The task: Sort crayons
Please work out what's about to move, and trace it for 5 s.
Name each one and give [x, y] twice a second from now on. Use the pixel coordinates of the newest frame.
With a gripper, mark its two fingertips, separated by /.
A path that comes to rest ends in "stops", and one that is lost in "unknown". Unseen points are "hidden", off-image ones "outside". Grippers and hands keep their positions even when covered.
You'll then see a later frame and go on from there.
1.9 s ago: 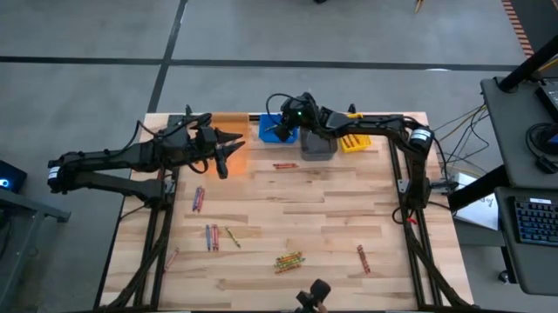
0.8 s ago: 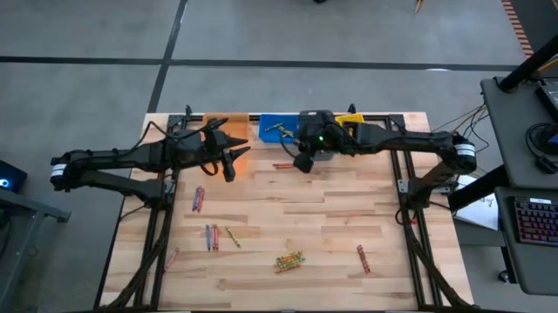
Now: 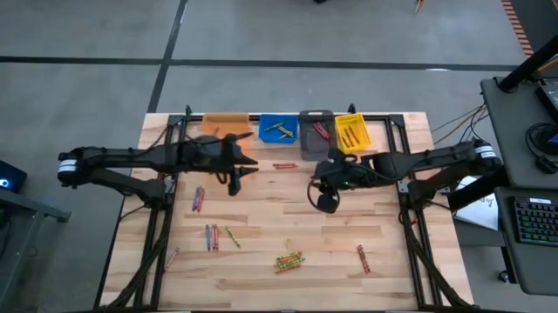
robot's left gripper: [258, 164]/[258, 168] [278, 168]/[278, 173] [283, 162]/[284, 167] [286, 167]/[286, 171] stops
robot's right gripper: [310, 184]/[311, 179] [309, 187]/[310, 183] [315, 177]/[316, 173] [315, 164]/[316, 160] stops

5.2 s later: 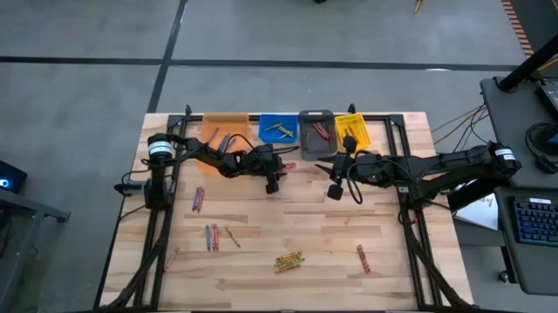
orange crayon: [285, 168] [285, 172] [285, 173] [287, 163] [293, 163] [300, 163] [300, 163] [300, 163] [300, 162] [302, 160] [312, 142]
robot's left gripper: [284, 169]/[285, 175] [284, 173]/[284, 175] [284, 175]/[284, 175] [289, 163]/[289, 163] [292, 157]/[292, 157] [299, 164]/[299, 164] [300, 164]/[300, 164] [300, 164]/[300, 164] [300, 163]/[300, 165] [300, 161]/[299, 170] [291, 152]/[292, 160]
robot's right gripper: [316, 164]/[317, 161] [316, 164]/[317, 161] [316, 165]/[317, 161] [313, 171]/[314, 167] [314, 172]/[315, 168] [310, 168]/[311, 163] [306, 163]/[308, 157] [304, 162]/[305, 160] [304, 163]/[304, 161] [304, 161]/[305, 160] [313, 143]/[313, 142]

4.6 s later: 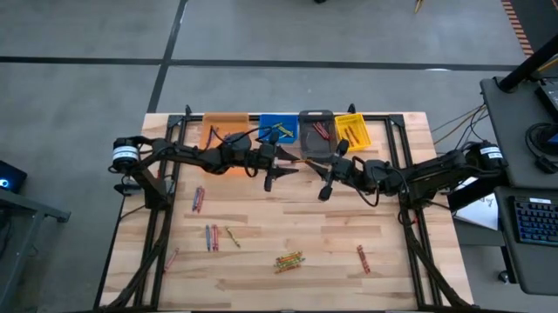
orange crayon: [303, 160] [315, 138] hidden hidden hidden [344, 138] stops
robot's left gripper: [299, 160]/[298, 169] [289, 150]/[291, 159] [289, 148]/[290, 156] [291, 144]/[292, 152] [291, 144]/[292, 152] [291, 144]/[292, 152] [291, 144]/[293, 153] [289, 149]/[290, 158] [284, 159]/[284, 168] [287, 168]/[286, 176] [284, 161]/[286, 170]
robot's right gripper: [306, 159]/[306, 158] [315, 138]/[315, 137] [334, 112]/[335, 111] [351, 120]/[351, 120] [351, 125]/[352, 124] [354, 127]/[354, 127] [351, 127]/[355, 126] [350, 123]/[354, 121] [333, 135]/[336, 132] [321, 154]/[323, 151] [318, 158]/[320, 154]

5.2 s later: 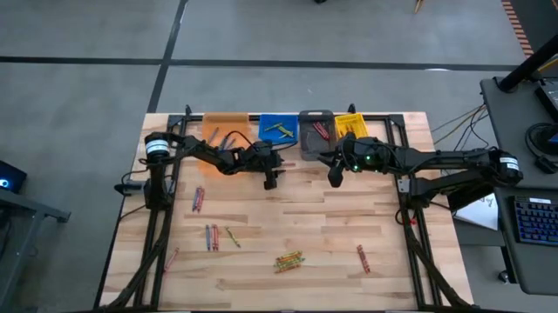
pink crayon: [284, 164] [285, 166] [285, 168] [290, 166] [295, 164] [296, 162] [297, 159] [297, 158] [298, 157] [310, 140] hidden
robot's left gripper: [284, 162]/[285, 170] [283, 166]/[284, 171] [284, 169]/[284, 169] [289, 161]/[289, 161] [292, 165]/[292, 165] [295, 162]/[295, 162] [296, 159]/[296, 159] [296, 159]/[296, 159] [296, 159]/[296, 159] [293, 147]/[294, 154] [287, 132]/[290, 141]
robot's right gripper: [318, 158]/[319, 155] [316, 160]/[317, 157] [316, 160]/[317, 157] [315, 159]/[316, 156] [309, 156]/[310, 151] [305, 160]/[308, 153] [301, 160]/[304, 153] [301, 158]/[303, 152] [302, 156]/[302, 156] [309, 144]/[309, 144] [315, 125]/[316, 125]

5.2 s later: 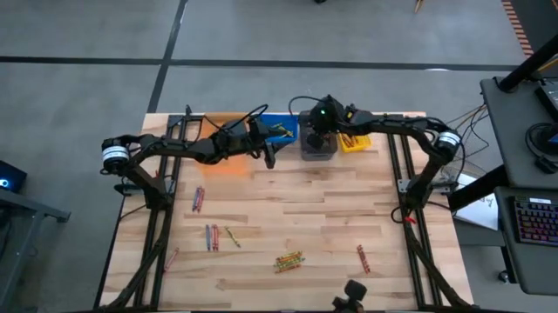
robot's left gripper: [286, 133]/[290, 141] [283, 131]/[287, 139] [280, 138]/[282, 147] [277, 151]/[279, 161] [275, 160]/[276, 169] [232, 196]/[234, 204] [228, 224]/[226, 234] [233, 230]/[229, 240] [233, 228]/[230, 236] [233, 232]/[233, 232] [258, 209]/[258, 209]
robot's right gripper: [312, 124]/[312, 123] [309, 130]/[312, 124] [308, 128]/[311, 122] [306, 126]/[309, 120] [303, 139]/[305, 132] [309, 176]/[311, 169] [314, 205]/[314, 197] [317, 218]/[317, 211] [317, 218]/[316, 210] [319, 218]/[318, 210] [322, 205]/[322, 197]

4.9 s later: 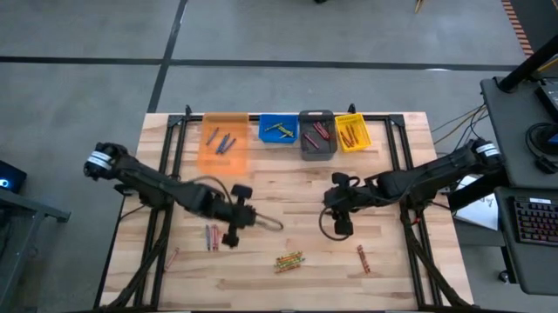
red-orange crayon: [364, 258] [364, 258] [364, 258] [364, 258] [364, 258] [364, 258] [364, 258] [364, 258] [364, 258] [364, 258] [384, 259]
robot's left gripper: [253, 219]/[253, 219] [273, 156]/[273, 156] [279, 125]/[279, 125] [279, 127]/[280, 129] [276, 126]/[277, 130] [281, 147]/[282, 151] [270, 160]/[270, 164] [265, 163]/[266, 167] [267, 173]/[267, 176] stops
robot's right gripper: [323, 212]/[322, 204] [321, 164]/[323, 156] [323, 142]/[326, 135] [324, 146]/[328, 139] [322, 154]/[326, 148] [313, 183]/[314, 179] [330, 211]/[335, 206] [348, 235]/[354, 230] [356, 258]/[363, 255] [357, 261]/[364, 257] [356, 257]/[359, 255]

